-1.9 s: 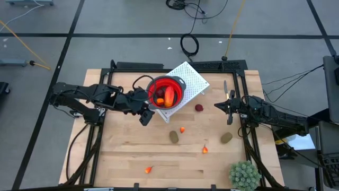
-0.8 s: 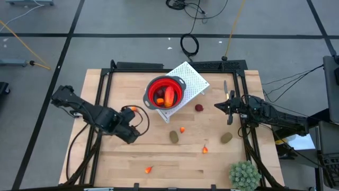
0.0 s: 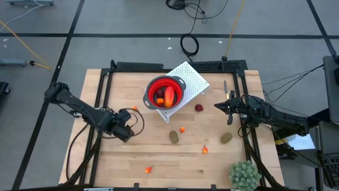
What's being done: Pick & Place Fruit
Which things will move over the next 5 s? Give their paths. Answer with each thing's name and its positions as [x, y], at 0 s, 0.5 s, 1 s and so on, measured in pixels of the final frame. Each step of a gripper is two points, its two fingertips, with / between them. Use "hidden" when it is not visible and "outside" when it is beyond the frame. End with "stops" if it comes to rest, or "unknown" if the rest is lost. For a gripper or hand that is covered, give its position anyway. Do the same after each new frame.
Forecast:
small orange-red pepper: [135, 109] [135, 109] [135, 109] [135, 109] [135, 109] [135, 109] [135, 109] [135, 109] [135, 108] [132, 107] [126, 100]
robot's left gripper: [121, 120]/[127, 127] [120, 115]/[125, 121] [126, 111]/[131, 117] [129, 105]/[133, 110] [131, 104]/[135, 109] [133, 104]/[136, 110] [133, 105]/[136, 111] [134, 105]/[137, 111] [135, 107]/[137, 111] [133, 108]/[134, 111] [126, 104]/[129, 106]

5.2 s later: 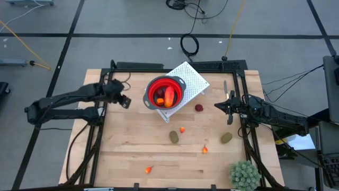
small orange-red pepper: [123, 97] [126, 79] [132, 70] [129, 85] [132, 101] [142, 122] [144, 130] [153, 101] [157, 90] [159, 93] [163, 92]
robot's left gripper: [125, 97]/[128, 99] [125, 77]/[128, 78] [136, 68]/[136, 70] [132, 83]/[129, 87] [134, 99]/[130, 105] [147, 123]/[144, 129] [144, 134]/[141, 140] [157, 94]/[157, 100] [159, 86]/[161, 88] [159, 89]/[162, 91] [169, 88]/[173, 91]

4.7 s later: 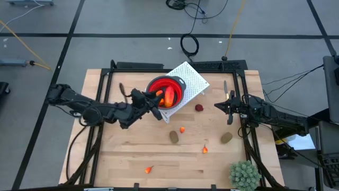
small orange-red pepper: [159, 94] [165, 90] [168, 89] hidden hidden hidden hidden [162, 105] stops
robot's left gripper: [161, 89]/[164, 92] [172, 85]/[175, 88] [167, 86]/[170, 88] [164, 95]/[167, 98] [162, 97]/[164, 100] [163, 98]/[165, 102] [162, 96]/[165, 104] [159, 93]/[164, 99] [163, 124]/[167, 130] [165, 143]/[170, 149] [159, 163]/[165, 168]

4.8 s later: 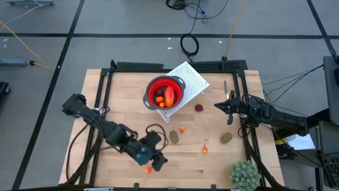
small orange-red pepper: [148, 170] hidden hidden hidden hidden hidden hidden hidden hidden [160, 145] [169, 141]
robot's left gripper: [163, 155]/[168, 160] [150, 169]/[157, 174] [143, 170]/[150, 176] [141, 165]/[148, 170] [144, 166]/[150, 172] [141, 171]/[147, 177] [143, 169]/[149, 174] [147, 171]/[150, 173] [149, 169]/[151, 171] [163, 145]/[165, 148] [172, 137]/[174, 141]

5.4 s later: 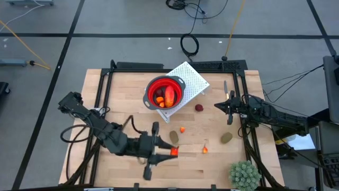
small orange-red pepper: [174, 152] [164, 173] [178, 147] [182, 130] [179, 120] [176, 109] [177, 108] [179, 108] [179, 106] [177, 95] hidden
robot's left gripper: [179, 150]/[178, 155] [169, 174]/[165, 180] [182, 155]/[179, 161] [184, 116]/[186, 120] [176, 103]/[178, 107] [177, 103]/[178, 107] [178, 103]/[178, 106] [181, 102]/[180, 104] [180, 101]/[181, 104] [179, 91]/[182, 95] [175, 93]/[178, 95]

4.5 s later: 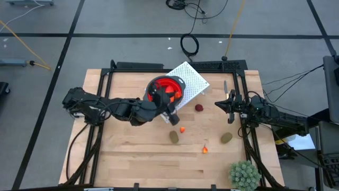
small orange-red pepper: [177, 95] hidden hidden hidden hidden hidden hidden hidden hidden [164, 95] [164, 95]
robot's left gripper: [179, 91]/[182, 95] [175, 93]/[178, 95] [163, 91]/[166, 91] [162, 89]/[165, 90] [162, 95]/[165, 96] [162, 95]/[165, 95] [162, 95]/[166, 96] [160, 93]/[167, 94] [158, 92]/[163, 93] [159, 100]/[159, 100] [163, 106]/[163, 106]
robot's right gripper: [215, 103]/[215, 103] [215, 103]/[215, 103] [215, 103]/[215, 103] [215, 104]/[215, 104] [215, 104]/[215, 104] [215, 104]/[215, 104] [215, 104]/[215, 104] [215, 104]/[215, 104] [214, 104]/[214, 104] [214, 106]/[214, 106] [214, 110]/[214, 110]

